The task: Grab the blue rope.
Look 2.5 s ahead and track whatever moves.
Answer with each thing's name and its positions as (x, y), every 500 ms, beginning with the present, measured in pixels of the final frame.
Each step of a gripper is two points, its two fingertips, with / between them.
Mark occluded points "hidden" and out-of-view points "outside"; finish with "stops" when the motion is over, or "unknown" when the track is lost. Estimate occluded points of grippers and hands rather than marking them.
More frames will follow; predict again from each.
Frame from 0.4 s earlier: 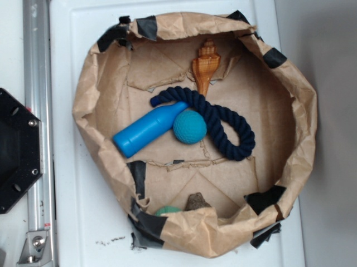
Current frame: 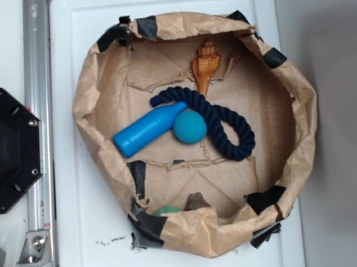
dark blue rope: (213, 118) (213, 118) (213, 118) hidden hidden (201, 106)
black robot gripper: outside outside (197, 145)/(197, 93) (214, 135)/(214, 104) (216, 123)/(216, 107) (223, 110)/(223, 88)

